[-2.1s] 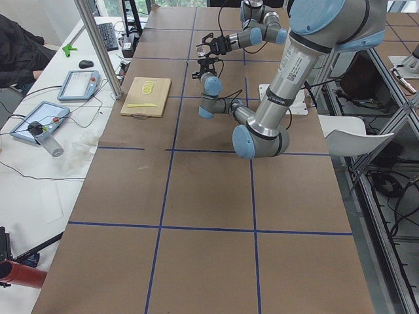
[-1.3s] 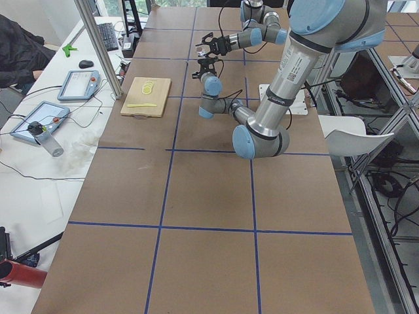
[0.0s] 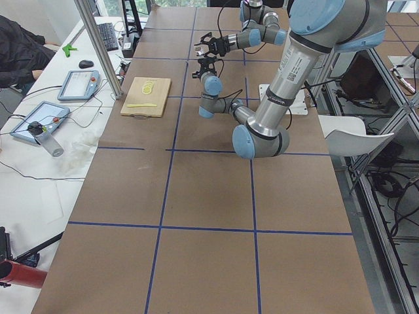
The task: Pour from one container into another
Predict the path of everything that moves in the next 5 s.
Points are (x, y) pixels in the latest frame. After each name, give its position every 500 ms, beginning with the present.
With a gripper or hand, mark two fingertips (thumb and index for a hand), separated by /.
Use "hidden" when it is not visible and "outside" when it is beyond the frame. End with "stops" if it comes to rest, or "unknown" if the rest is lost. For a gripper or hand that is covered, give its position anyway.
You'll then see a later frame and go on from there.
small clear glass cup: (200, 50) (199, 50) (199, 50) (199, 48) (199, 43) (200, 38) (200, 37) (201, 38) (202, 39) (203, 41) (204, 43)
person's hand: (56, 45)/(60, 45) (56, 45)/(60, 45) (56, 45)/(60, 45) (54, 41)/(58, 41) (49, 33)/(53, 32) (45, 25)/(49, 23) outside outside outside outside outside
robot's right gripper: (196, 56)/(194, 47) (195, 57)/(193, 48) (195, 57)/(193, 48) (196, 55)/(193, 46) (196, 51)/(194, 41) (197, 47)/(195, 37) (198, 46)/(195, 37) (196, 46)/(194, 38) (198, 46)/(197, 40) (200, 46)/(199, 41) (202, 50)/(201, 45)

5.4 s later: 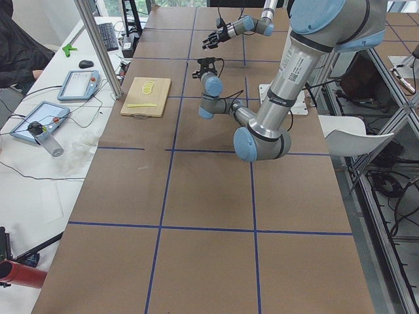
steel jigger: hidden hidden hidden hidden (194, 75) (188, 89) (181, 106) (182, 118) (190, 127) (198, 137) (201, 140)
person's hand: outside outside outside outside outside outside (48, 23)/(52, 21) (50, 26)/(55, 23) (54, 31)/(59, 28) (58, 36)/(63, 33) (59, 37)/(65, 34)
robot's left gripper: (200, 71)/(203, 71) (200, 71)/(203, 71) (200, 72)/(204, 72) (200, 71)/(203, 71) (193, 81)/(196, 80) (186, 93)/(189, 91) (175, 112)/(178, 109) (174, 126)/(175, 123) (186, 136)/(187, 133) (194, 144)/(194, 140) (195, 147)/(195, 143)

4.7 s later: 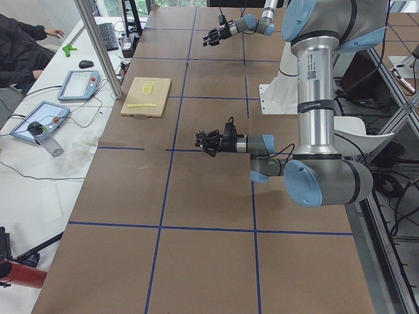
steel jigger: (200, 139) (201, 140) (201, 140) (203, 140) (207, 139) (208, 140) stops

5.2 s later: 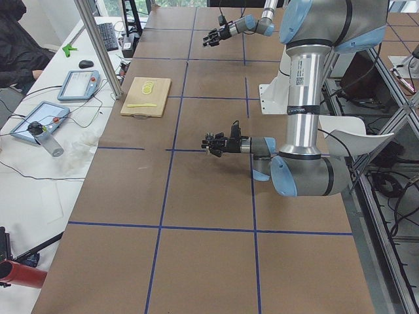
person's hand: outside outside outside outside outside outside (50, 22)/(54, 19) (55, 26)/(60, 24) (58, 29)/(62, 27) (58, 30)/(63, 29) (58, 31)/(63, 30)
robot's left gripper: (201, 146)/(202, 143) (201, 147)/(202, 142) (201, 146)/(202, 142) (201, 146)/(202, 141) (201, 147)/(202, 142) (201, 147)/(203, 141) (201, 148)/(203, 141) (202, 150)/(204, 139) (201, 147)/(205, 133) (201, 140)/(205, 127) (193, 139)/(202, 127)

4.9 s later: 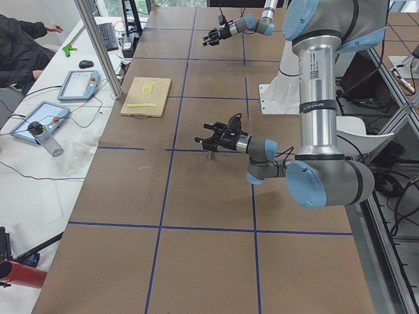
small clear glass cup: (206, 42) (206, 42) (206, 42) (206, 42) (206, 42) (207, 44) (209, 47) (211, 51) (213, 53) stops
person's hand: (58, 31)/(63, 30) (58, 32)/(63, 31) (58, 32)/(62, 32) (58, 33)/(62, 32) (58, 33)/(62, 33) (58, 34)/(63, 35) (57, 36)/(63, 38) (57, 39)/(63, 40) (56, 41)/(62, 43) (55, 44)/(60, 44) outside
robot's left gripper: (195, 139)/(203, 126) (176, 147)/(190, 138) (143, 180)/(161, 173) (117, 225)/(135, 209) (157, 252)/(167, 229) (168, 250)/(177, 226) stops
robot's right gripper: (203, 46)/(203, 42) (203, 47)/(203, 42) (203, 47)/(203, 43) (203, 47)/(203, 43) (203, 47)/(203, 43) (204, 49)/(204, 44) (204, 51)/(204, 47) (208, 54)/(208, 50) (211, 58)/(211, 53) stops

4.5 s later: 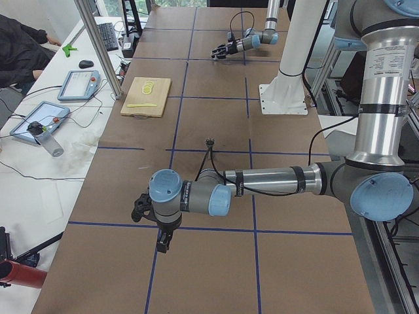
robot's right gripper: (211, 59)/(212, 54) (212, 59)/(212, 55) (212, 59)/(212, 55) (212, 60)/(212, 55) (213, 61)/(213, 54) (213, 59)/(213, 51) (211, 54)/(210, 46) (200, 49)/(200, 40) (192, 37)/(190, 29) (194, 23)/(191, 15) (200, 7)/(197, 1)

